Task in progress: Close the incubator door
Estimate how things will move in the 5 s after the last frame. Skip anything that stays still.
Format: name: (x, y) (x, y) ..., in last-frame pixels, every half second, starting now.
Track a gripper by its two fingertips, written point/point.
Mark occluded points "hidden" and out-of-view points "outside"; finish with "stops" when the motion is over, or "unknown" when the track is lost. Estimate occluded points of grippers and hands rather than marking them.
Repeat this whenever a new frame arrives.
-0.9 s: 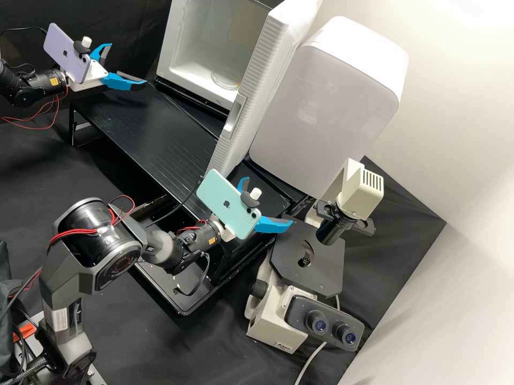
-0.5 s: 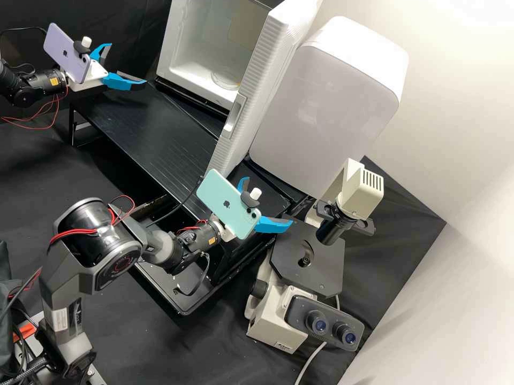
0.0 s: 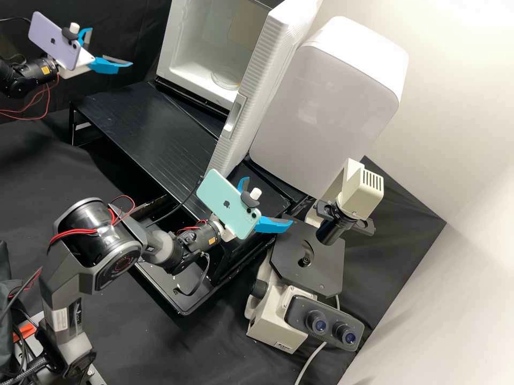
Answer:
white ribbed incubator door: (262, 79) (262, 79) (262, 79) (262, 79) (260, 78) (248, 73) (238, 66) (231, 58) (228, 48) (227, 40) (227, 40)
left gripper: (92, 28)/(133, 63) (100, 36)/(116, 50) (105, 40)/(107, 43) stops
right gripper: (248, 177)/(293, 221) (249, 177)/(294, 221) (254, 164)/(298, 206) (266, 133)/(307, 166) (275, 109)/(305, 128) (262, 98)/(284, 110) (253, 84)/(267, 91) (256, 63)/(261, 66) (252, 55)/(255, 56) (249, 51)/(253, 52) (258, 50)/(261, 51)

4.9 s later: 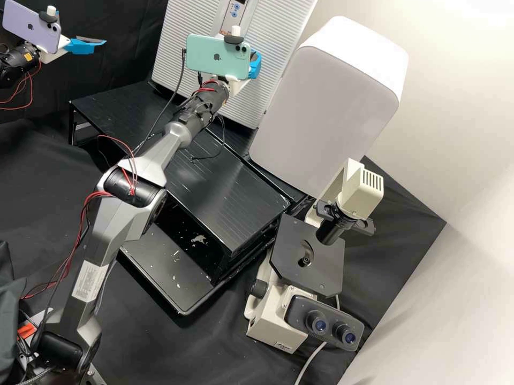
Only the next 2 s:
right gripper: (253, 51)/(256, 52) (277, 47)/(281, 48) (258, 47)/(269, 51) (239, 47)/(258, 54) (228, 47)/(251, 56)

